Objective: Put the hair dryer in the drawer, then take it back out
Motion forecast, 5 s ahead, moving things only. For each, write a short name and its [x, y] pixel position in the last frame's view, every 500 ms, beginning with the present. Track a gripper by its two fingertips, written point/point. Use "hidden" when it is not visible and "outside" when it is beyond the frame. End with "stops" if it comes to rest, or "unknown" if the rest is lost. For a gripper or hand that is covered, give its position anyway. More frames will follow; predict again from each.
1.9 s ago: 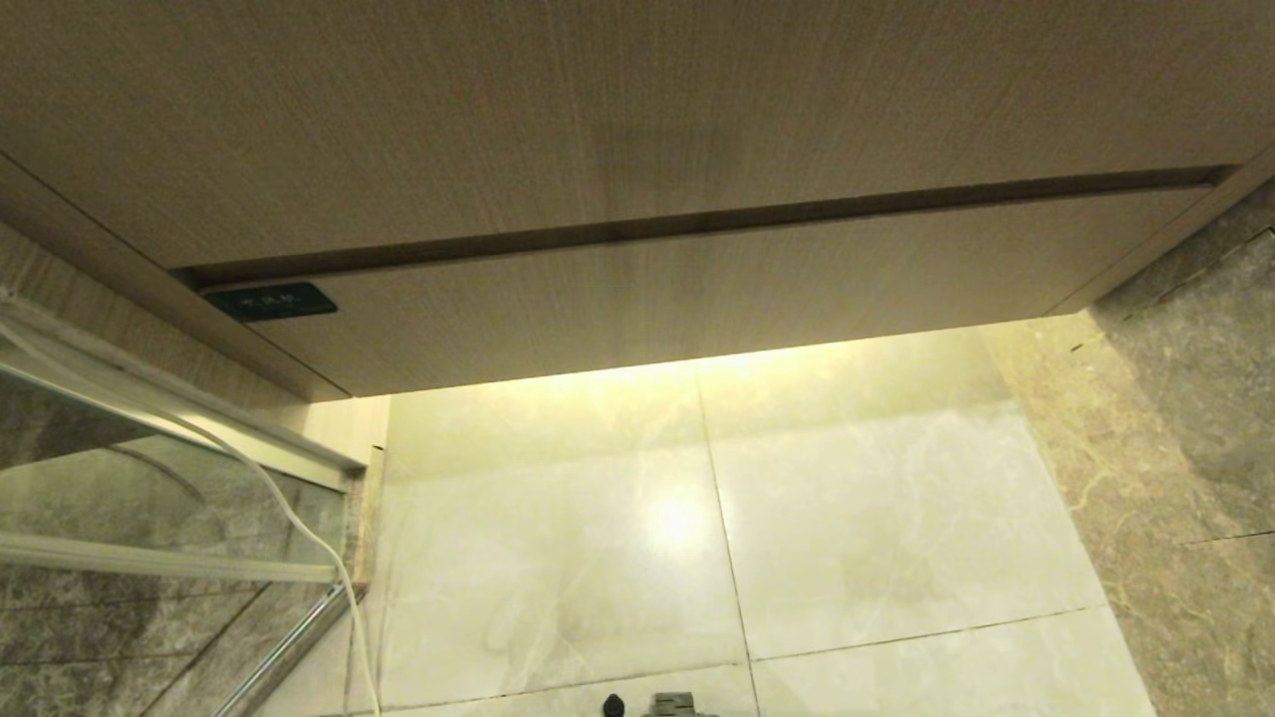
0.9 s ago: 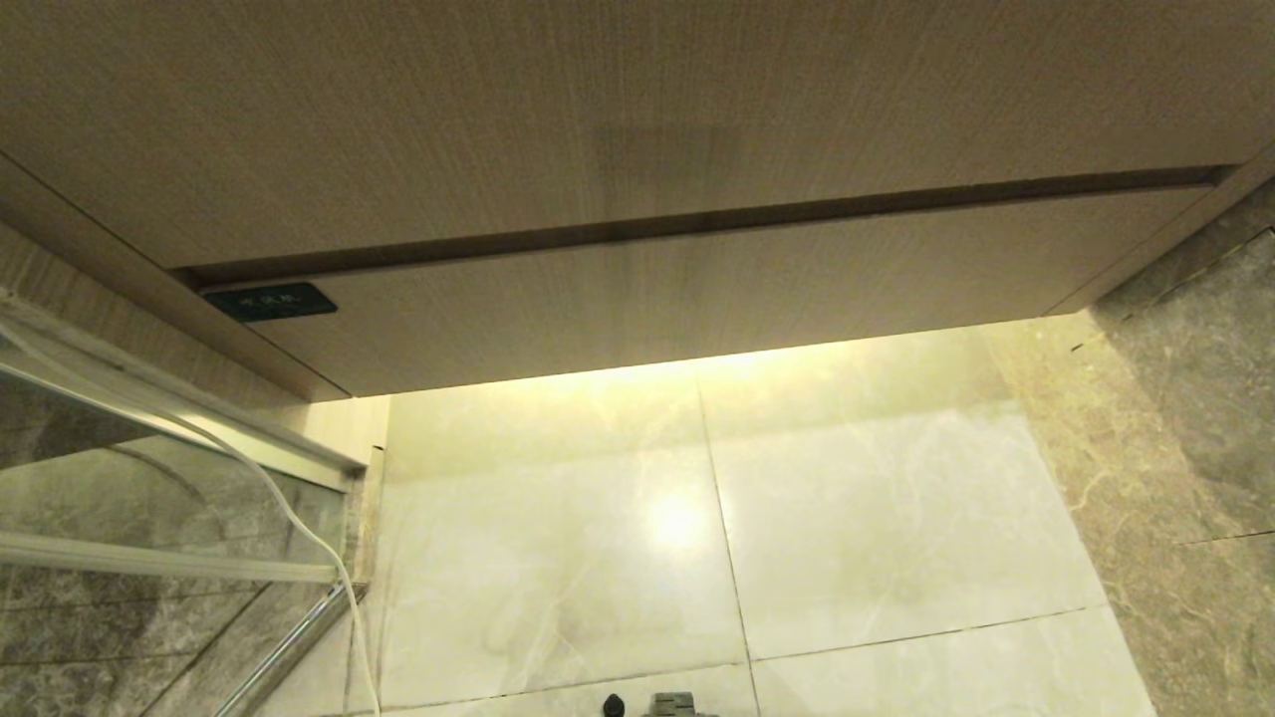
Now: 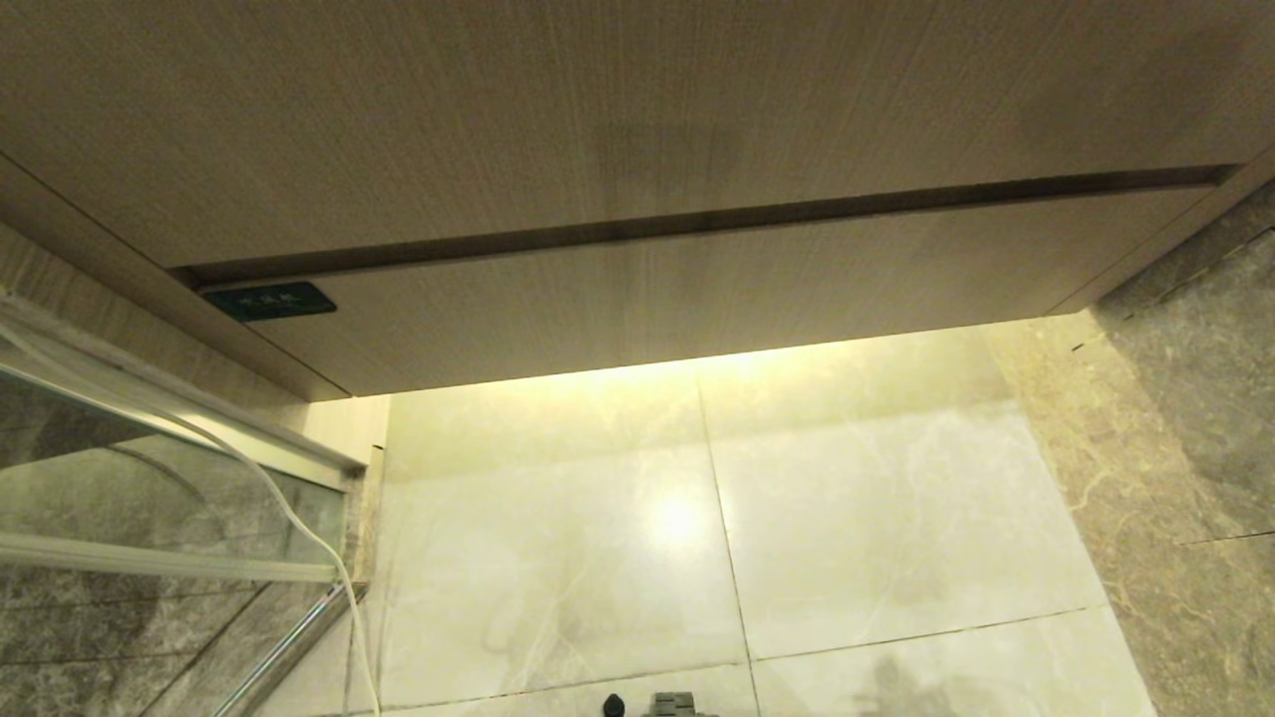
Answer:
robot's right gripper: outside [1233, 463]/[1230, 459] [985, 373]/[985, 370] [891, 328]/[900, 301] [867, 303]/[890, 220] [856, 340]/[866, 229] [839, 329]/[858, 219] [823, 313]/[848, 206] [811, 297]/[840, 192] [800, 311]/[827, 214] [796, 348]/[816, 256]

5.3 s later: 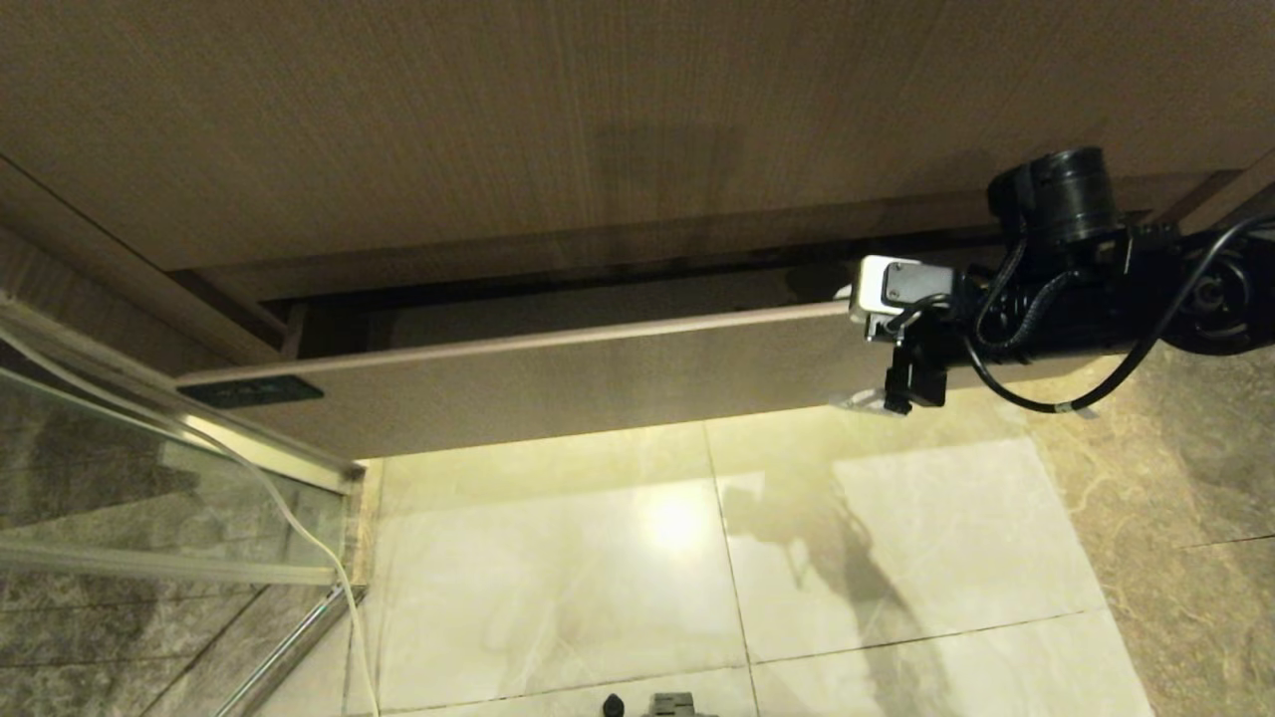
wooden drawer: [707, 339] [709, 385] [710, 402] [717, 471] [721, 486] stops
robot's right gripper: [828, 425]/[833, 332] [865, 452]/[867, 354] [992, 552]/[975, 434] [1071, 527]/[1081, 411] [1203, 488]/[1218, 456] [1263, 475]/[1266, 474] outside outside outside stops

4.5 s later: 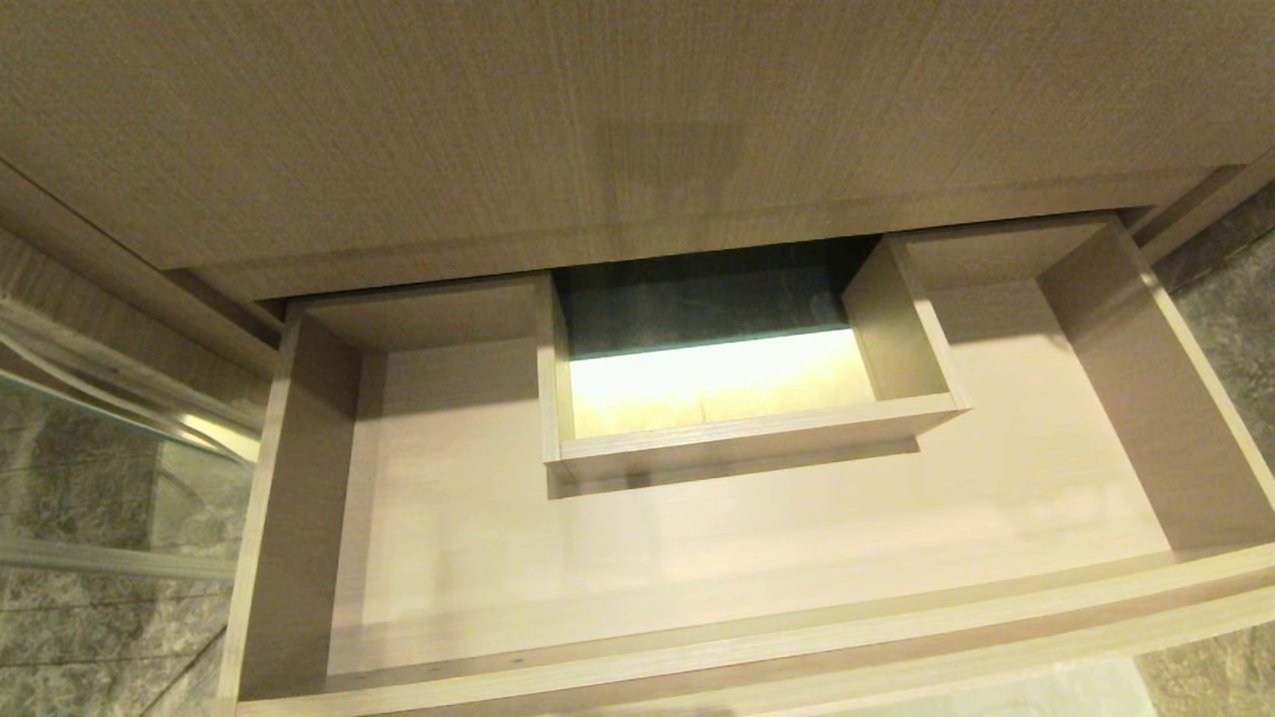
wooden drawer: [721, 488] [721, 488] [721, 488] [723, 496] [725, 505] [724, 513] [722, 520] [717, 530] stops
white hair dryer: hidden hidden hidden hidden hidden hidden [1218, 14] [1134, 55] [1100, 91] [1092, 102] [1092, 102]

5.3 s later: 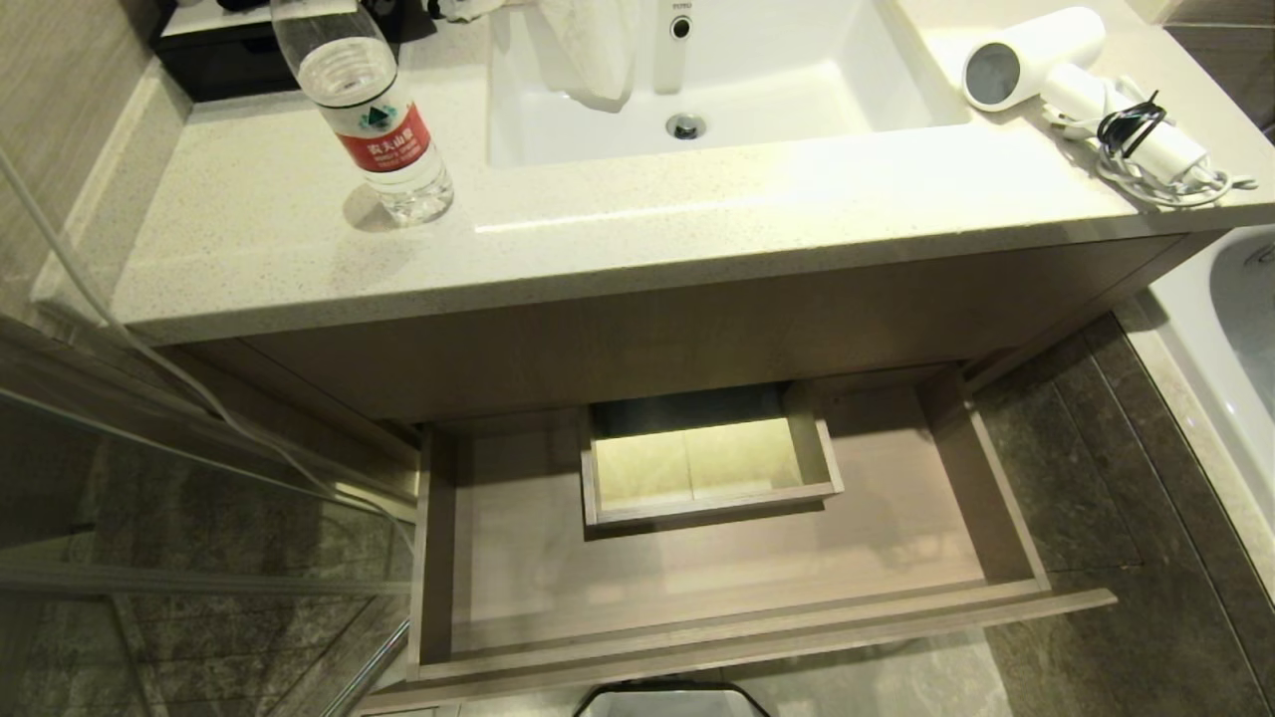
wooden drawer: [715, 536] [715, 536] [715, 542] [718, 574] [721, 614] [724, 655] [726, 672] [727, 683] stops
white hair dryer: [1092, 102] [1092, 102] [1096, 109] [1125, 152] [1161, 207] [1198, 262] [1213, 283] [1221, 295] stops

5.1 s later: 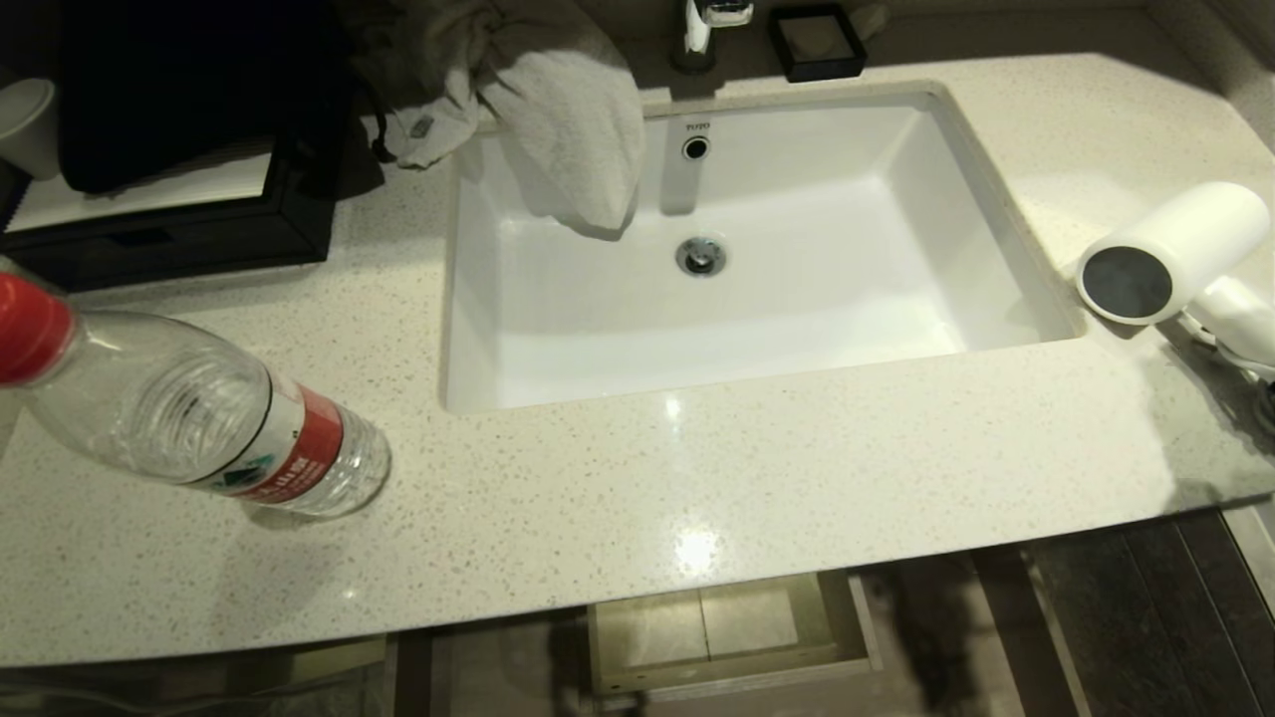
white hair dryer: [1221, 295] [1221, 295] [1222, 294] [1223, 293] [1225, 291] [1227, 289] [1227, 289] [1227, 285] [1230, 280] [1246, 270] [1260, 257]
robot's right gripper: outside outside [1200, 305]/outside [1137, 299]/outside [1118, 316]/[1257, 302] [1108, 320]/[1247, 308] [1100, 329]/[1237, 317] [1113, 330]/[1203, 322] [1148, 311]/[1208, 305] [1212, 309]/outside outside

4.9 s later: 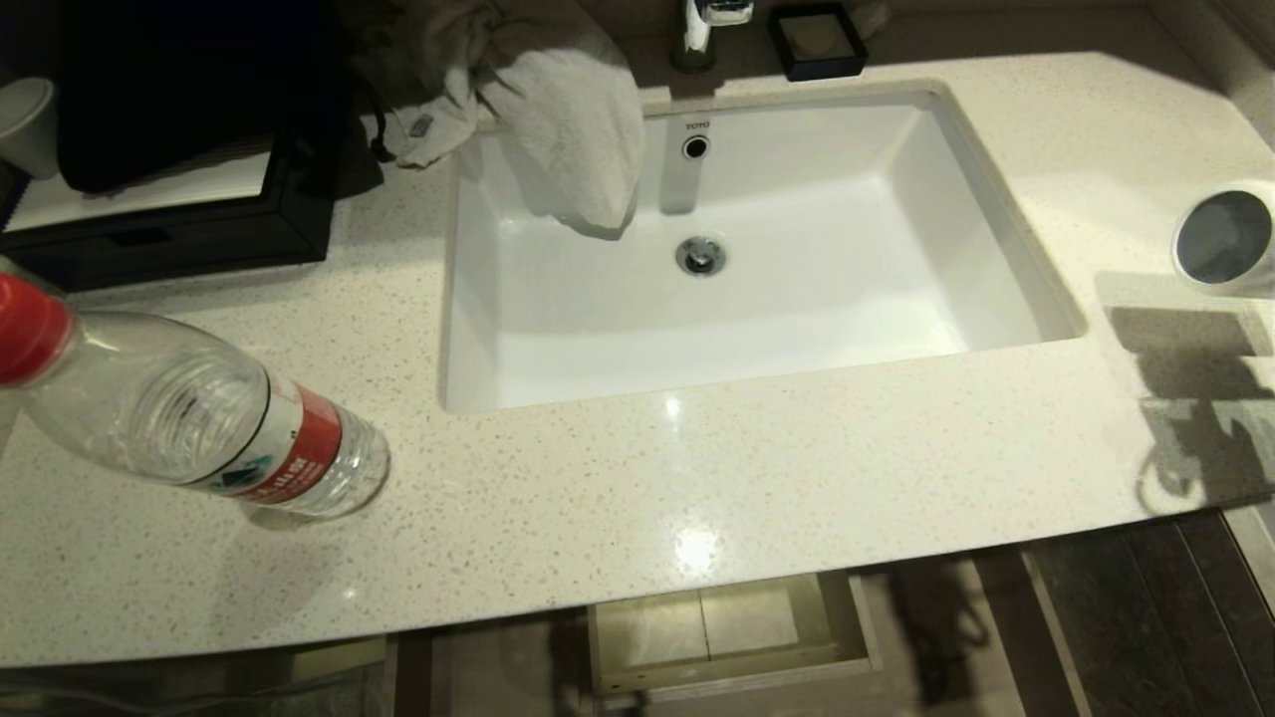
wooden drawer: [727, 683] [727, 683] [727, 683] [726, 653] [723, 616] [719, 574] [715, 532] [714, 512] [715, 503] [719, 497] [721, 494]

